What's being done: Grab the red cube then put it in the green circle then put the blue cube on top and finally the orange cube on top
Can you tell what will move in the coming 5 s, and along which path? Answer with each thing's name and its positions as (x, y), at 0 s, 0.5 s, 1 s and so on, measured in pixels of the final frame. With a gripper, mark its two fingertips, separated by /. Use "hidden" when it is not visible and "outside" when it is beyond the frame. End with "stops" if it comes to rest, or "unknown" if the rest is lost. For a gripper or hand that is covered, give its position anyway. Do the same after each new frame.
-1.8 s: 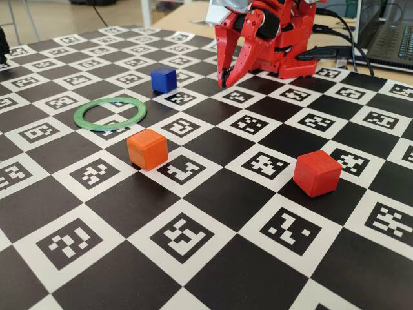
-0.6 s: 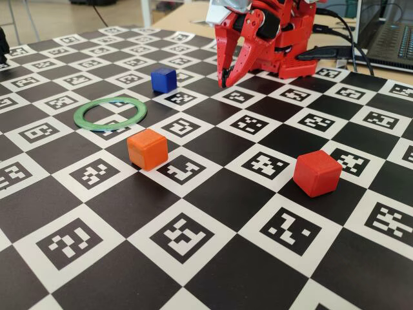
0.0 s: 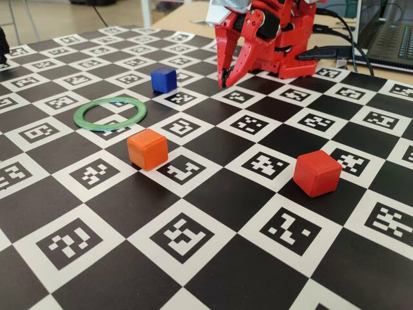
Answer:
red robot gripper: (228, 86)/(221, 87) (228, 86)/(221, 87) (233, 87)/(226, 88) (244, 58)/(238, 60) outside outside (338, 86)/(369, 71) (310, 160)/(358, 130) (291, 180)/(341, 151) (275, 189)/(335, 164) (265, 189)/(334, 168)

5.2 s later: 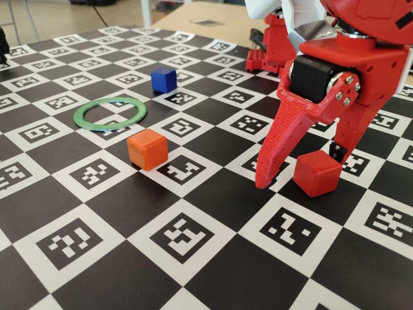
red cube: (318, 173) (320, 173) (323, 173) (274, 128) (213, 73) (153, 42) (132, 60) (119, 85) (114, 96) (111, 101) (110, 101)
red robot gripper: (262, 189)/(334, 169) (280, 190)/(333, 171) (298, 192)/(333, 173) (256, 149)/(283, 131) (199, 94)/(221, 78) (139, 61)/(160, 48) (118, 78)/(142, 66) (106, 101)/(131, 90) (100, 112)/(125, 101) (98, 117)/(123, 105) (96, 117)/(123, 105)

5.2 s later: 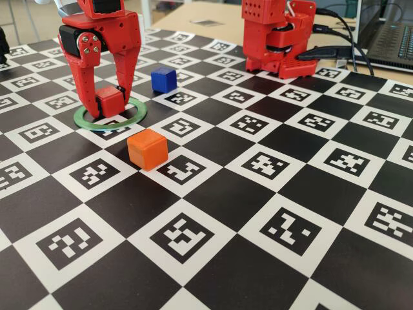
blue cube: (164, 80) (164, 80) (164, 80) (164, 80) (164, 80) (164, 80) (164, 80) (164, 80) (164, 80) (164, 80) (165, 70)
red robot gripper: (95, 118)/(123, 105) (85, 82)/(123, 72) (75, 46)/(123, 38) (99, 35)/(145, 27) (125, 34)/(170, 26) (137, 73)/(176, 62) (142, 94)/(179, 81) (144, 98)/(178, 84) (144, 98)/(175, 83) (151, 95)/(173, 82) (157, 84)/(173, 72)

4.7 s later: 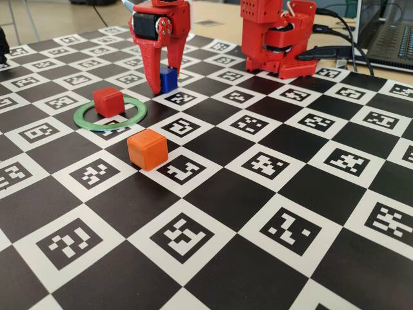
blue cube: (165, 80) (165, 63) (148, 19) (112, 21) (103, 34) (108, 59) (106, 74) (105, 78) stops
red robot gripper: (157, 94)/(173, 82) (157, 78)/(172, 66) (137, 34)/(157, 23) (96, 37)/(126, 28) (86, 50)/(118, 42) (92, 75)/(122, 66) (91, 90)/(120, 80) (89, 93)/(119, 83) (84, 96)/(119, 84) (79, 98)/(119, 84) (73, 80)/(125, 69)

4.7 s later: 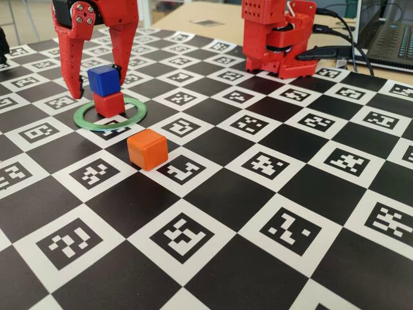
orange cube: (147, 149) (147, 149) (147, 149) (147, 149) (147, 149) (147, 149) (147, 149) (147, 149) (148, 149) (150, 149) (150, 123)
red robot gripper: (77, 99)/(119, 85) (69, 68)/(128, 58) (63, 41)/(141, 39) (74, 63)/(159, 59) (96, 127)/(173, 105) (99, 152)/(172, 125) (101, 177)/(172, 146) (100, 181)/(169, 150) (111, 177)/(167, 150) (133, 171)/(166, 150) (135, 144)/(166, 125)

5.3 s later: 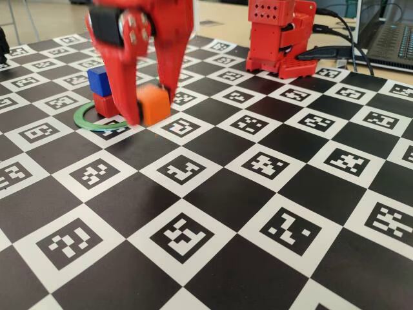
orange cube: (150, 105) (129, 53) (111, 16) (107, 37) (98, 46) (91, 46) (96, 53) (97, 55) stops
red robot gripper: (135, 127)/(166, 107) (112, 71)/(144, 59) (94, 31)/(125, 24) (92, 53)/(120, 44) (82, 62)/(112, 53) (75, 61)/(106, 54) (81, 69)/(111, 60) (81, 71)/(111, 62) (78, 74)/(115, 65) (58, 66)/(122, 57) (63, 12)/(133, 16)

